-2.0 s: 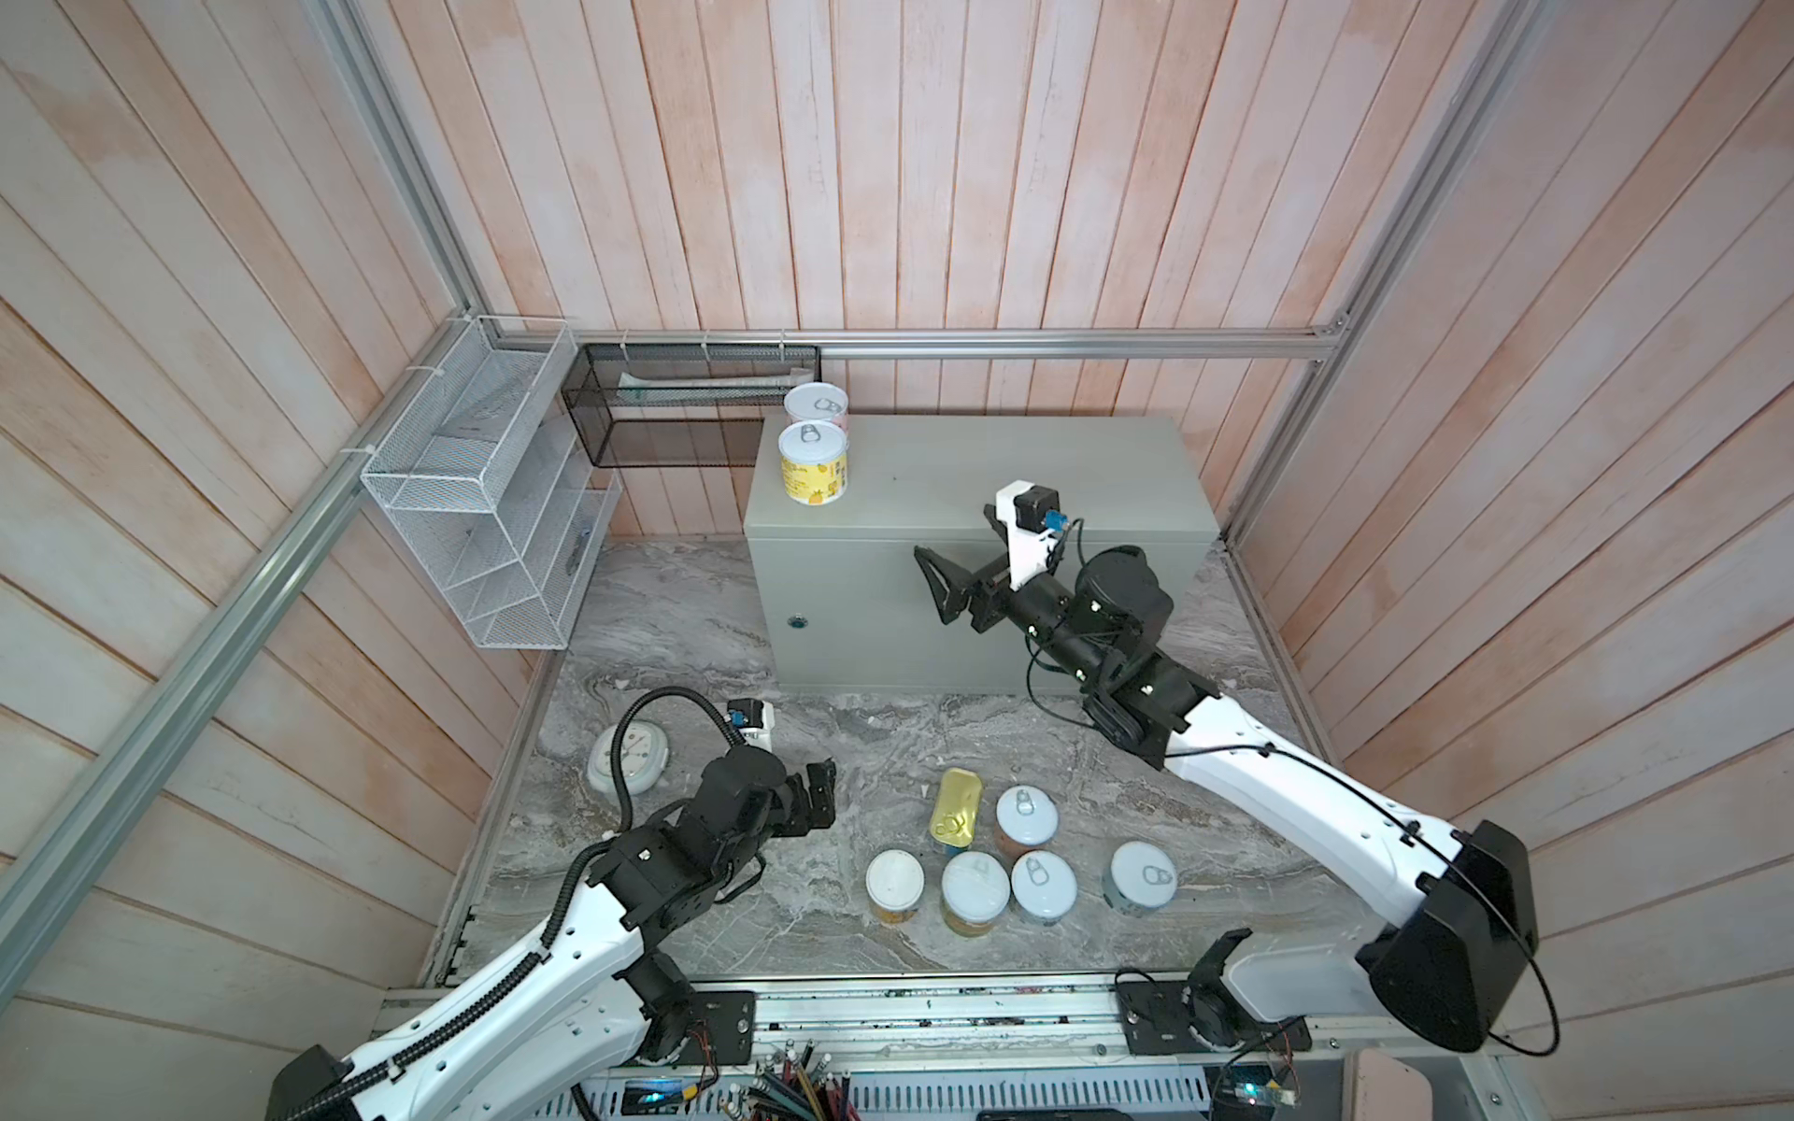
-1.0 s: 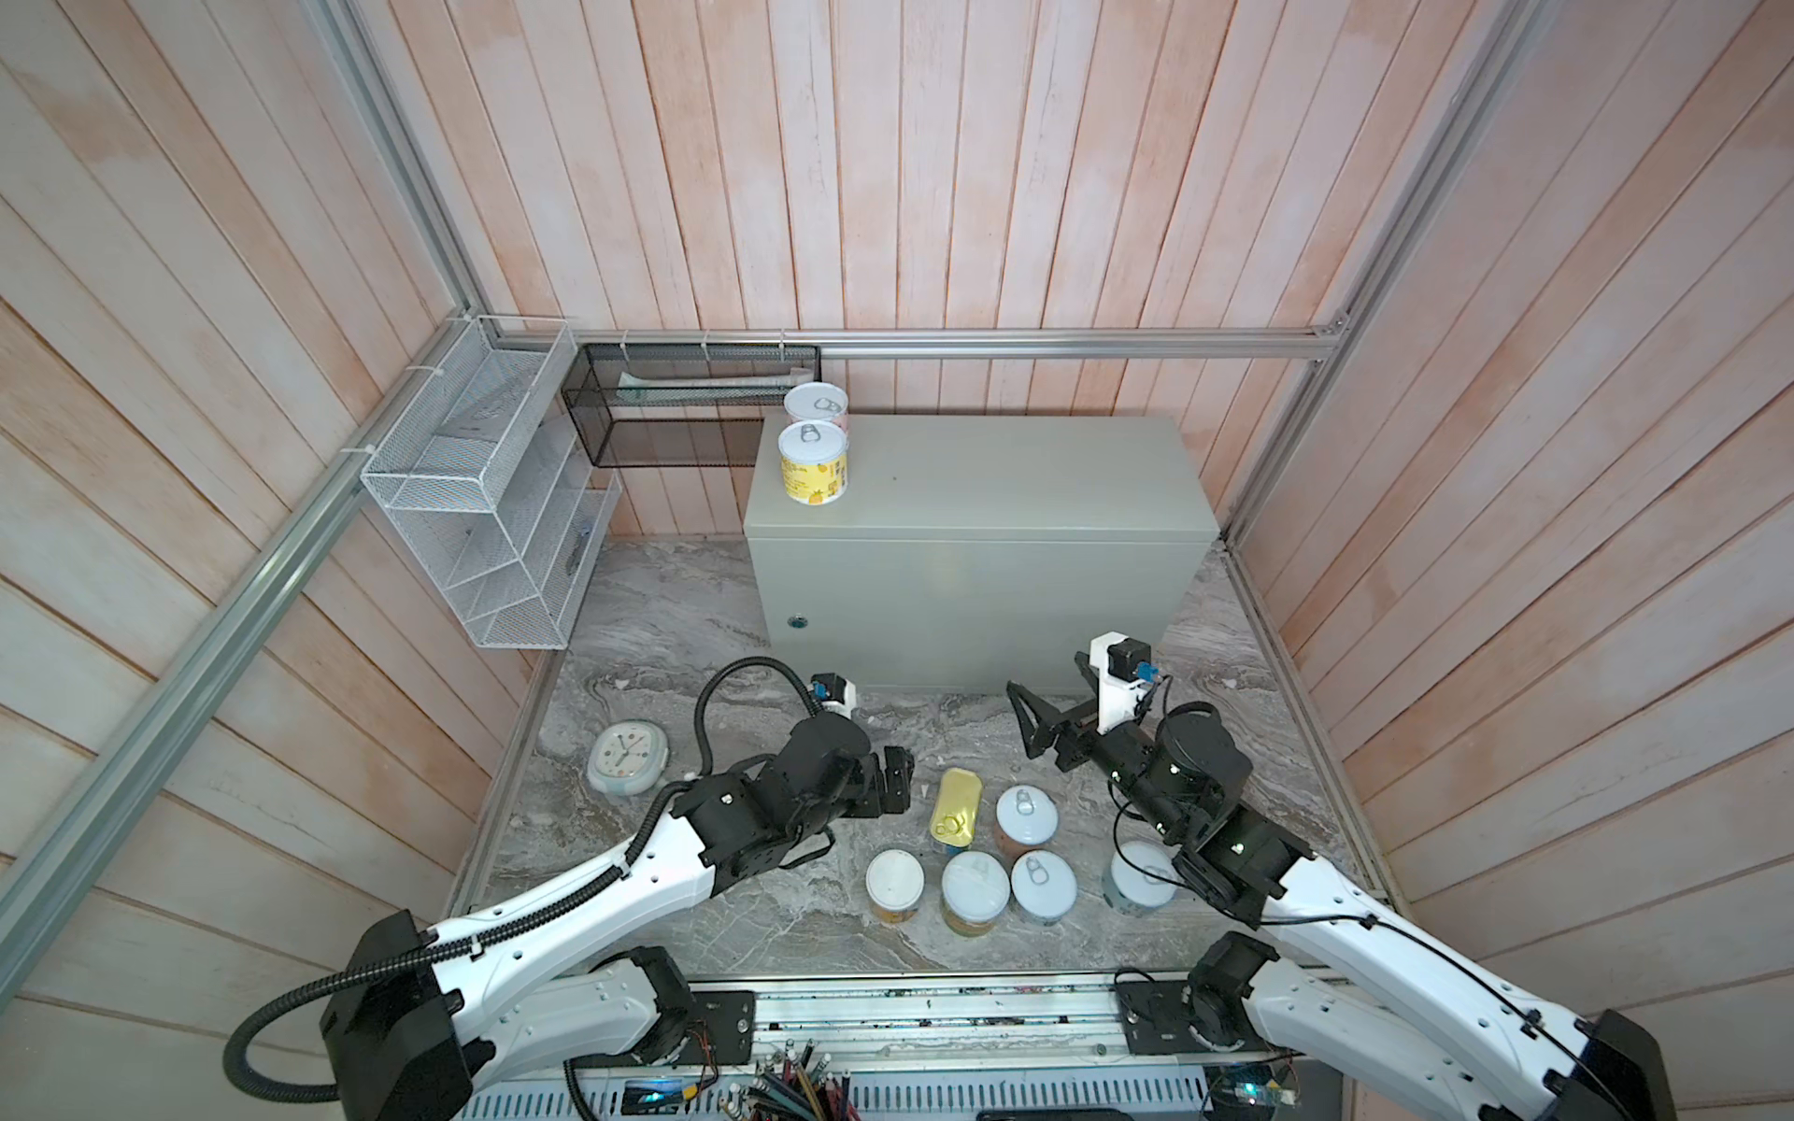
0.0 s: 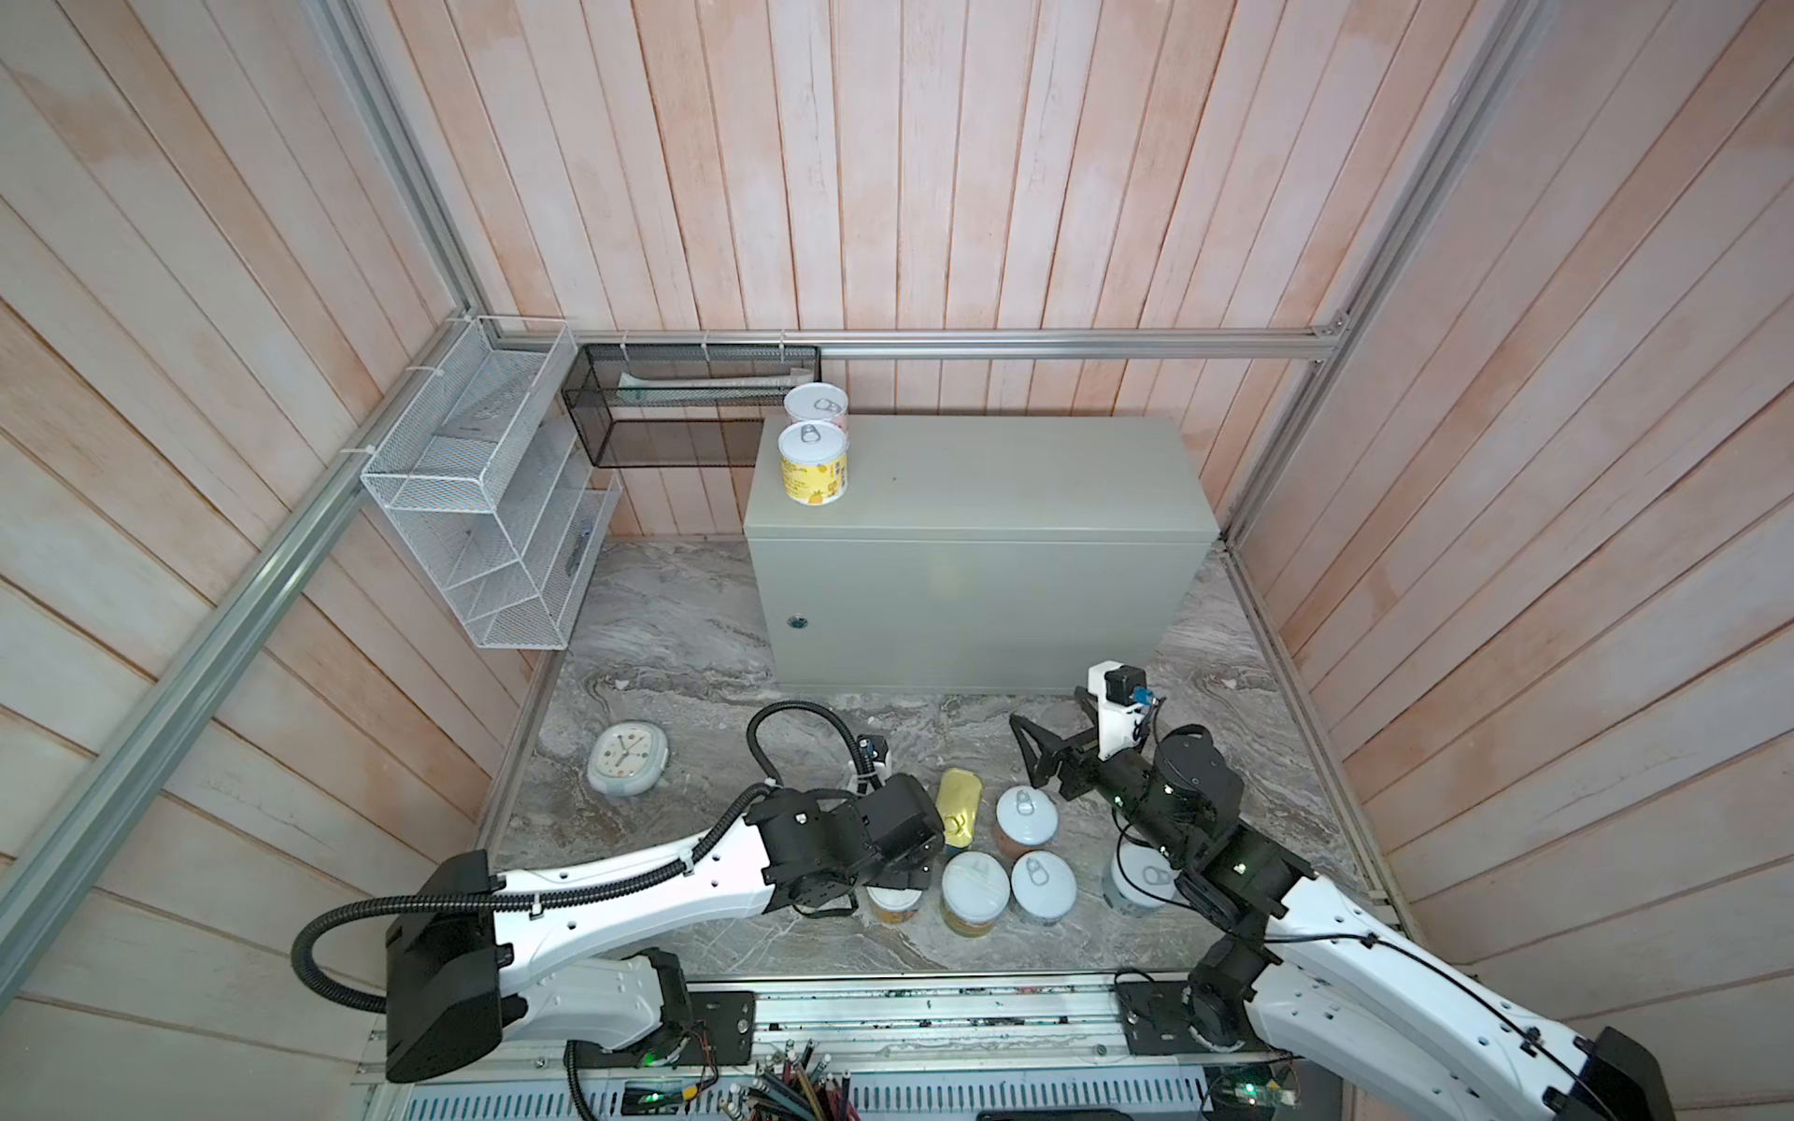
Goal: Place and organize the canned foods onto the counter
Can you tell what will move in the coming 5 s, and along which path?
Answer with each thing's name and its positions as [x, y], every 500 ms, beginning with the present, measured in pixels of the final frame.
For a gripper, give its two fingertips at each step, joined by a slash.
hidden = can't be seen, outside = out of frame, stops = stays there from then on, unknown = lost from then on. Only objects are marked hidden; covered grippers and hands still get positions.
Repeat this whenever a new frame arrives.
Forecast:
small orange can with white lid: [894, 888] [894, 888] [894, 888] [894, 888] [894, 888] [893, 887] [886, 876] [874, 856] [865, 841] [852, 820] [865, 791]
robot's left gripper: [846, 838]/[923, 847] [843, 859]/[920, 868] [851, 864]/[927, 875] [852, 869]/[926, 882] [860, 874]/[922, 884] [869, 881]/[919, 890] [867, 867]/[916, 874] [849, 845]/[896, 849] [845, 832]/[892, 836] [830, 811]/[877, 810] [838, 787]/[884, 788]
robot's right gripper: [1013, 717]/[1075, 693] [1002, 723]/[1062, 698] [1005, 722]/[1066, 698] [1008, 723]/[1069, 700] [1004, 726]/[1065, 704] [1001, 728]/[1062, 707] [998, 730]/[1057, 708] [993, 734]/[1050, 712] [983, 738]/[1037, 715] [966, 755]/[1016, 726] [928, 786]/[972, 742]

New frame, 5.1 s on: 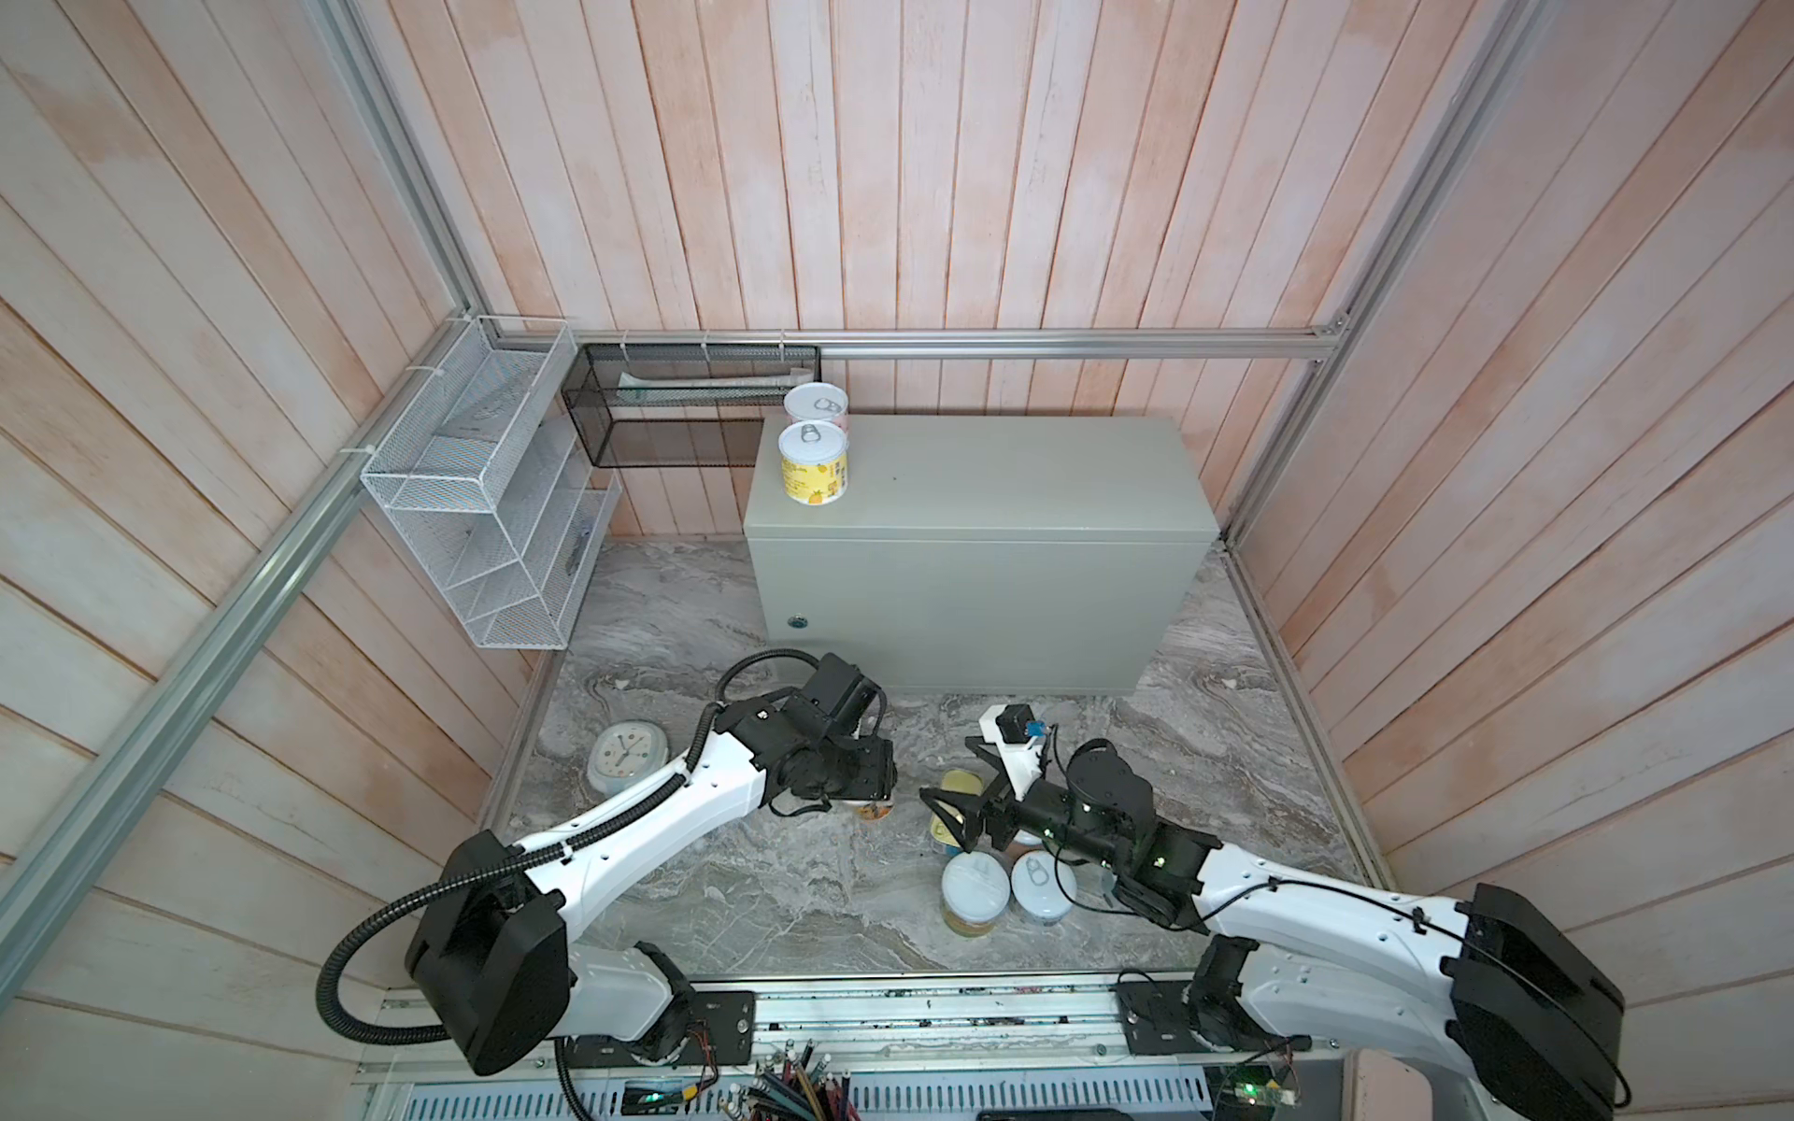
small orange can with white lid: [869, 785] [893, 766] [902, 762] [905, 762] [906, 762] [908, 762] [910, 762] [913, 761] [918, 758] [914, 741] [905, 714]
robot's left gripper: [847, 779]/[893, 779] [873, 756]/[918, 758] [888, 764]/[934, 768] [886, 766]/[932, 770] [888, 766]/[933, 770] [889, 766]/[934, 769] [892, 765]/[935, 767] [876, 778]/[932, 776] [860, 784]/[920, 780] [829, 772]/[891, 768] [796, 777]/[859, 769]
robot's right gripper: [922, 792]/[965, 744] [908, 811]/[949, 753] [902, 800]/[942, 748] [887, 797]/[924, 747] [883, 796]/[919, 748] [882, 794]/[912, 753] [884, 792]/[914, 752] [891, 792]/[922, 754] [894, 789]/[927, 753] [896, 773]/[930, 739] [879, 744]/[914, 709]

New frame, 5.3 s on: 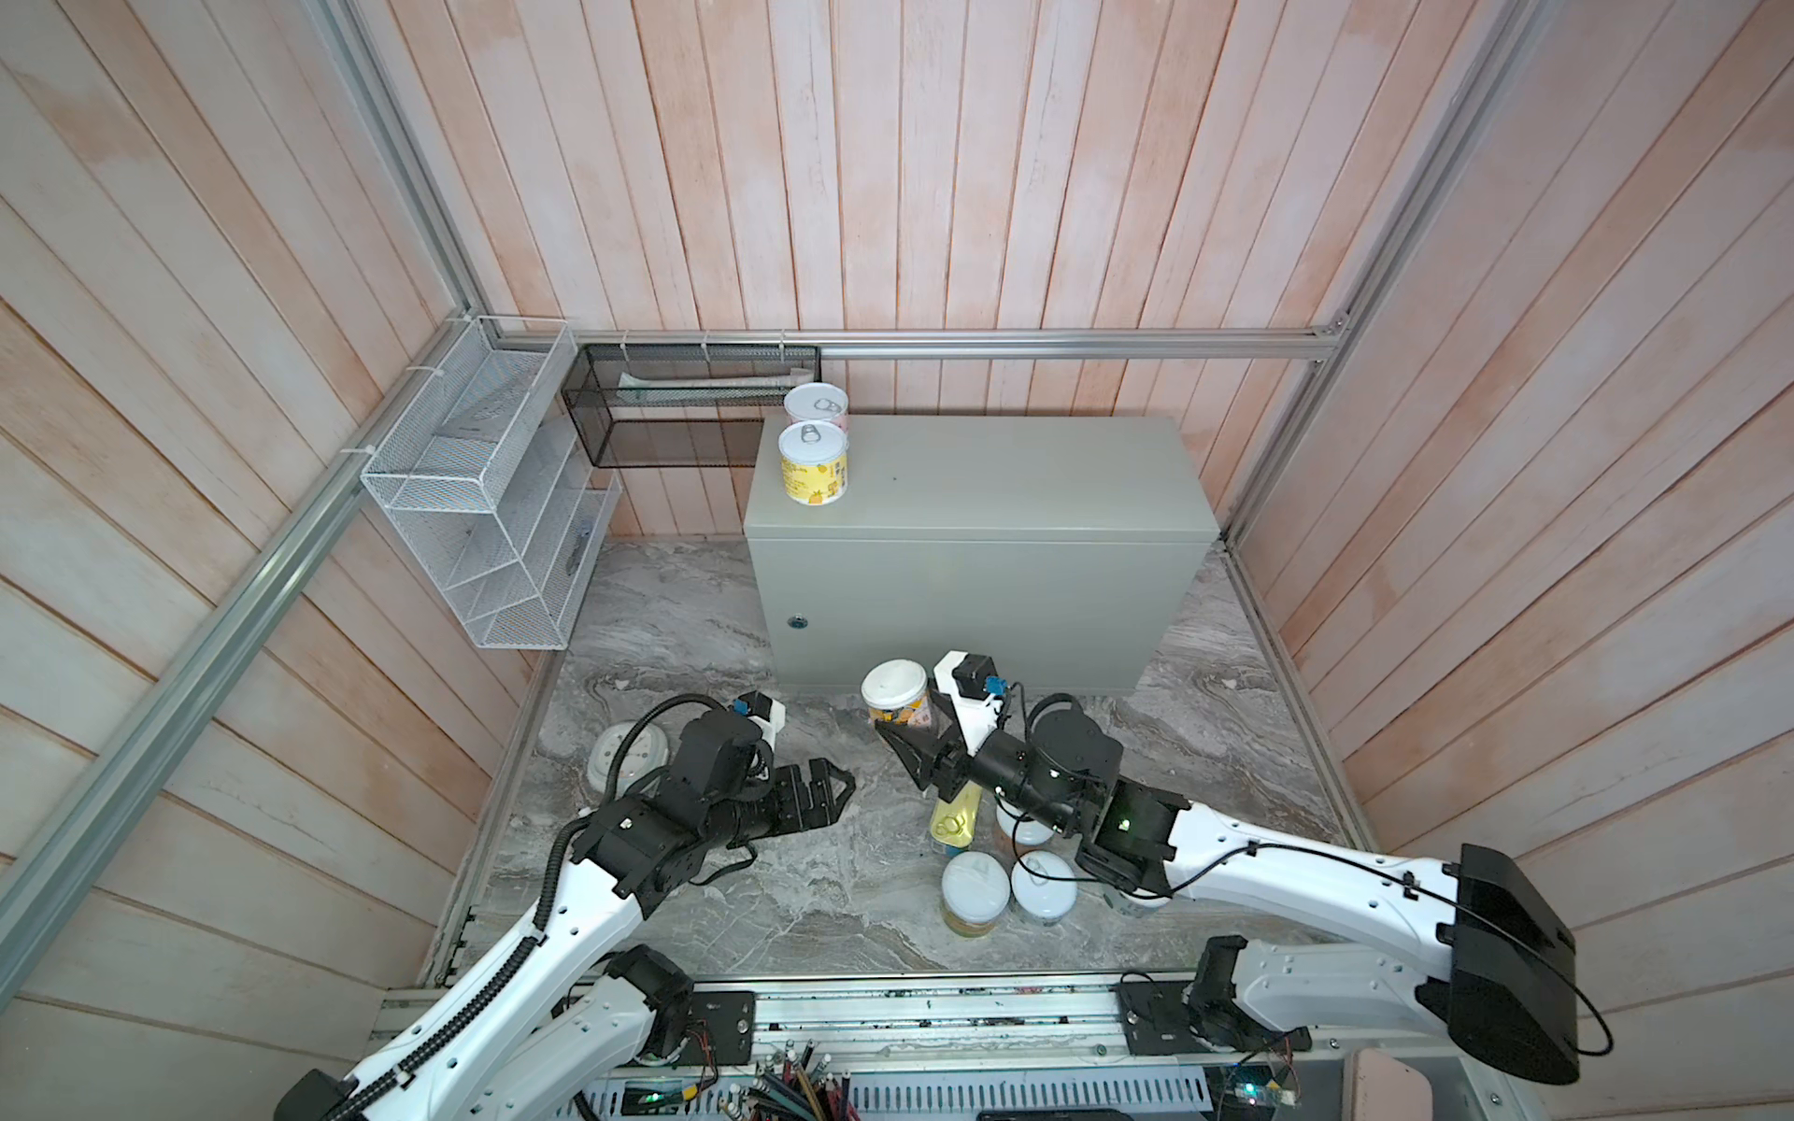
small orange can with white lid: [900, 698] [921, 635] [932, 532] [913, 472] [904, 440] [891, 417] stops
robot's left gripper: [791, 797]/[853, 785] [795, 790]/[856, 778] [800, 784]/[859, 771] [801, 785]/[859, 772] [796, 788]/[854, 775] [793, 792]/[852, 779] [788, 793]/[847, 780] [788, 796]/[849, 782] [797, 794]/[857, 780] [836, 788]/[898, 783] [899, 794]/[965, 804]
robot's right gripper: [878, 722]/[914, 685] [896, 668]/[936, 631] [902, 558]/[947, 526] [888, 484]/[935, 456] [874, 466]/[920, 439] [866, 423]/[911, 400] [853, 423]/[901, 399] [863, 430]/[924, 401] [940, 454]/[1014, 421] [1025, 525]/[1095, 510] [1070, 630]/[1140, 623]

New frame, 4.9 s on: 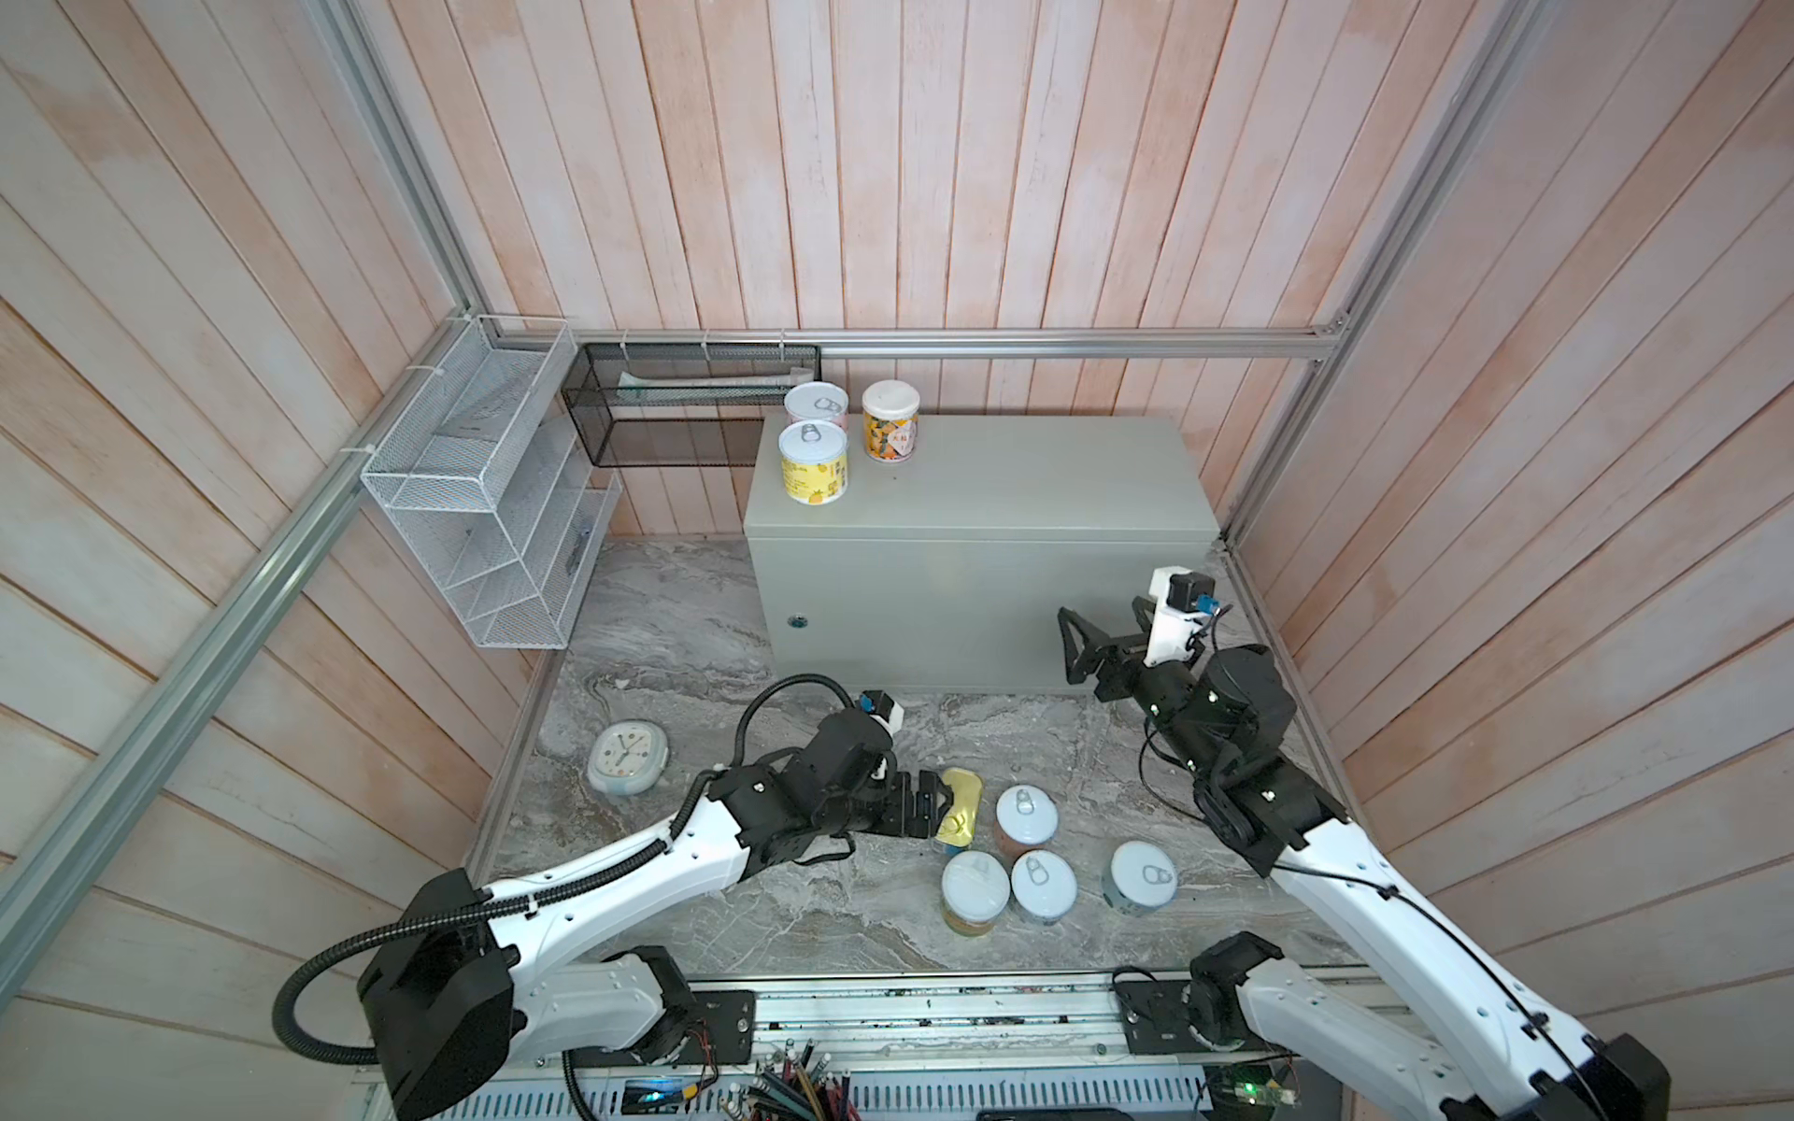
large orange and green can with white lid: [973, 894] [973, 894] [973, 894] [973, 894] [972, 893] [957, 883] [894, 844] [860, 812] [847, 786] [860, 773] [878, 765]
robot's left gripper: [885, 793]/[951, 800] [937, 821]/[1008, 840] [929, 847]/[1005, 868] [932, 864]/[1008, 891] [934, 870]/[1006, 897] [925, 867]/[983, 887] [859, 836]/[916, 844] [828, 797]/[884, 799] [817, 769]/[870, 772] [825, 766]/[876, 767] [844, 750]/[894, 750]
robot's right gripper: [1062, 612]/[1132, 602] [1086, 681]/[1153, 676] [1092, 695]/[1157, 691] [1084, 698]/[1149, 695] [1083, 703]/[1147, 701] [1080, 704]/[1144, 702] [1056, 708]/[1115, 704] [1023, 727]/[1074, 710] [973, 753]/[1022, 720] [950, 760]/[993, 716] [936, 775]/[974, 727]

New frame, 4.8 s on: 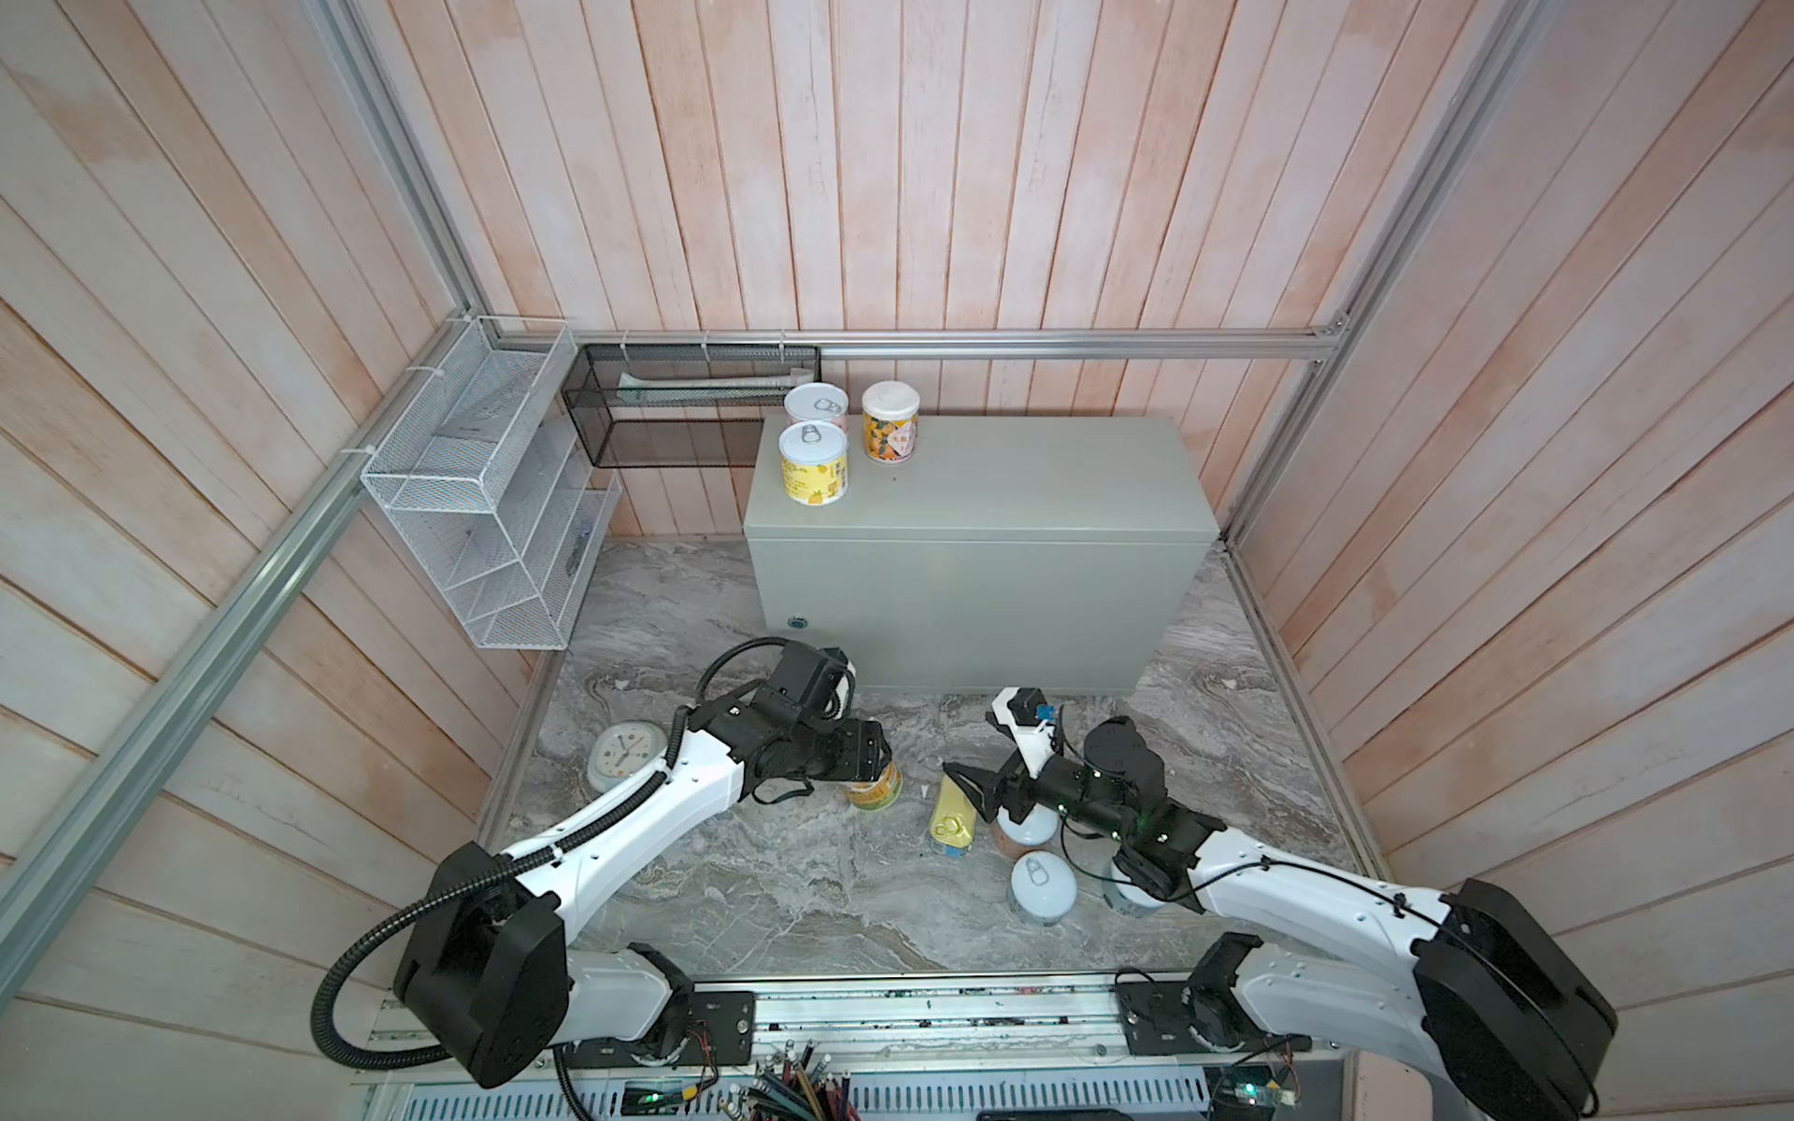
large orange and green can with white lid: [869, 768] [887, 763] [924, 751] [937, 751] [945, 751] [947, 751] [948, 751] [951, 751] [958, 748] [964, 740] [958, 701]
robot's left gripper: [837, 755]/[887, 756] [854, 750]/[904, 750] [889, 737]/[938, 738] [902, 742]/[950, 743] [911, 742]/[958, 744] [913, 740]/[960, 742] [914, 740]/[960, 741] [903, 732]/[961, 730] [893, 736]/[951, 734] [872, 729]/[931, 728] [837, 762]/[897, 763]
robot's right gripper: [945, 766]/[985, 719] [921, 788]/[957, 735] [918, 785]/[954, 733] [917, 784]/[953, 733] [916, 782]/[951, 732] [917, 780]/[950, 732] [918, 780]/[949, 735] [929, 778]/[962, 740] [934, 772]/[969, 736] [943, 771]/[979, 735] [939, 746]/[978, 712]

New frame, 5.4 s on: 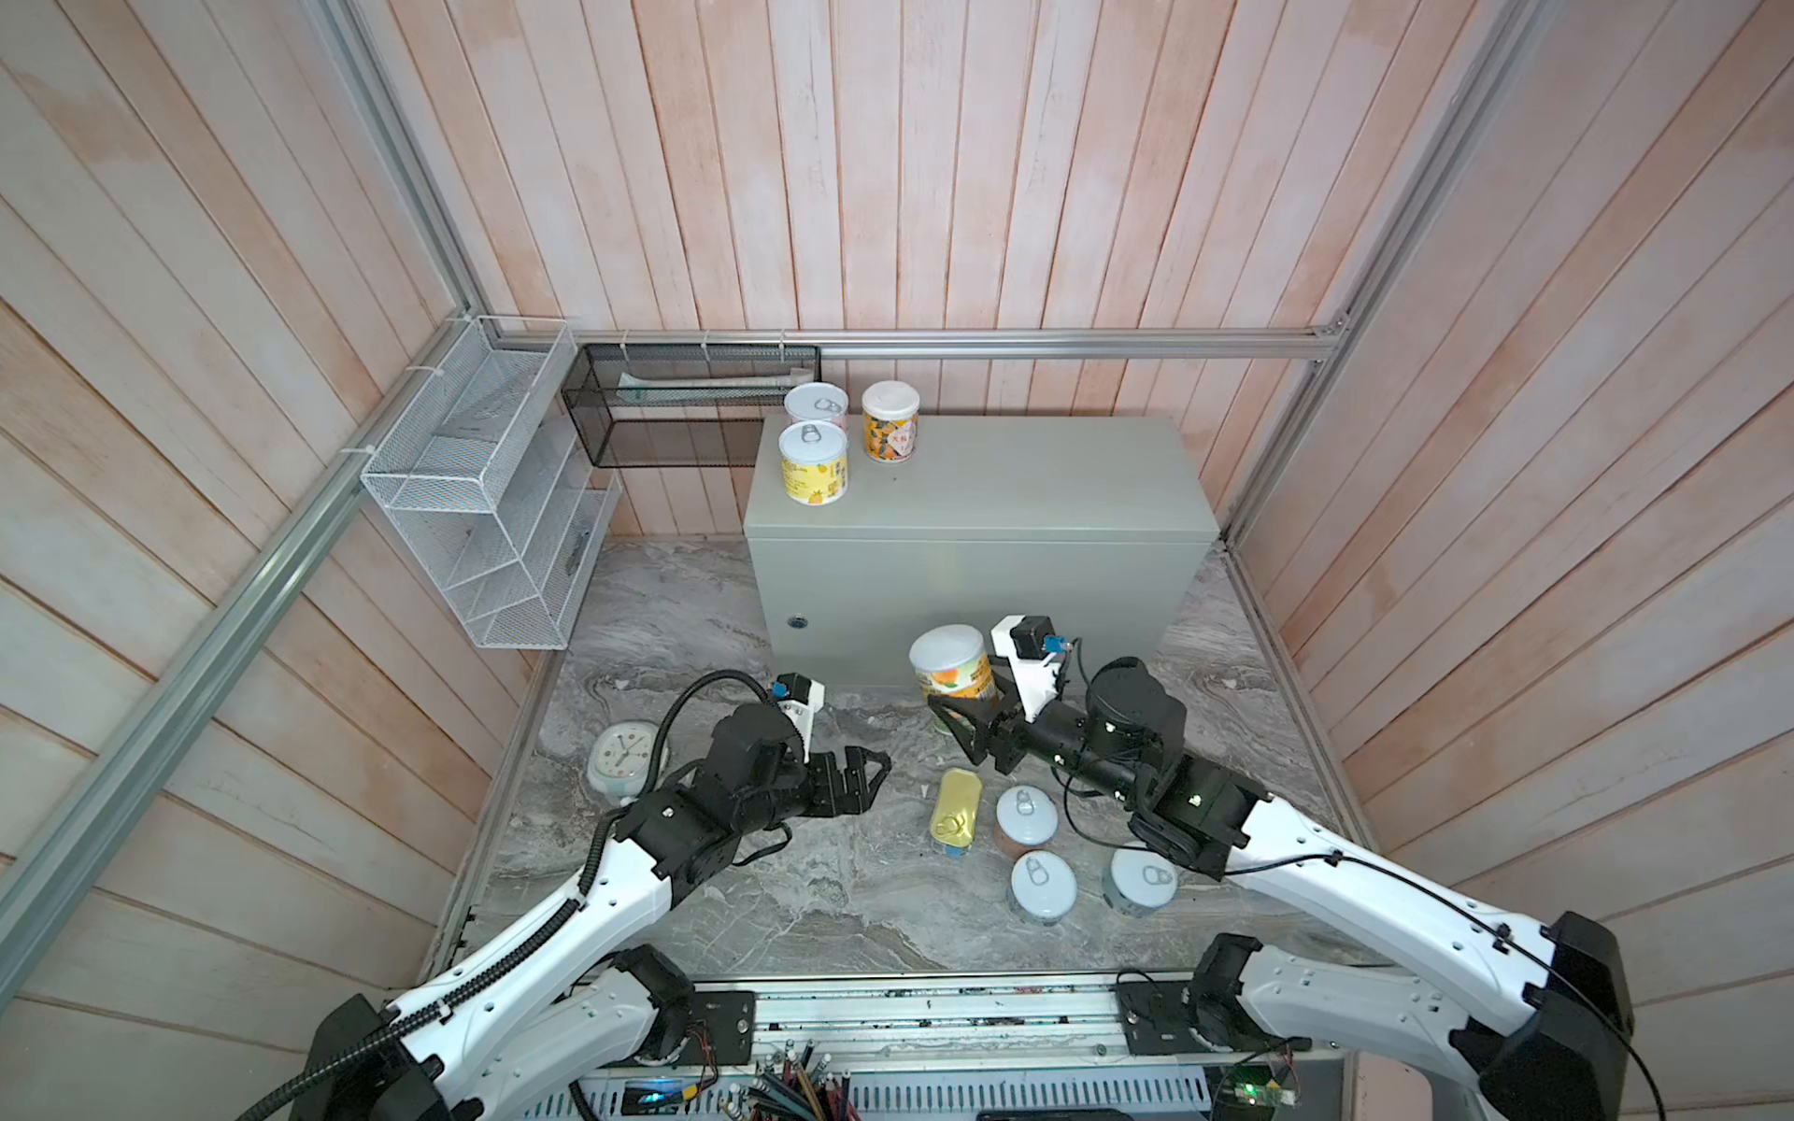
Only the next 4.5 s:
large orange and green can with white lid: [953, 667] [934, 566] [932, 495] [924, 469] [911, 458] stops
robot's left gripper: [829, 765]/[889, 765] [823, 780]/[880, 777] [820, 791]/[876, 786] [819, 793]/[876, 787] [826, 799]/[883, 791] [839, 805]/[895, 797] [848, 800]/[902, 793] [856, 801]/[913, 798] [871, 804]/[930, 805] [893, 811]/[956, 815]
robot's right gripper: [931, 698]/[970, 662] [904, 589]/[950, 555] [905, 513]/[951, 487] [892, 499]/[937, 472] [885, 487]/[932, 460] [869, 472]/[916, 445] [861, 475]/[918, 441] [916, 520]/[980, 484] [1003, 572]/[1073, 544] [1064, 655]/[1128, 648]

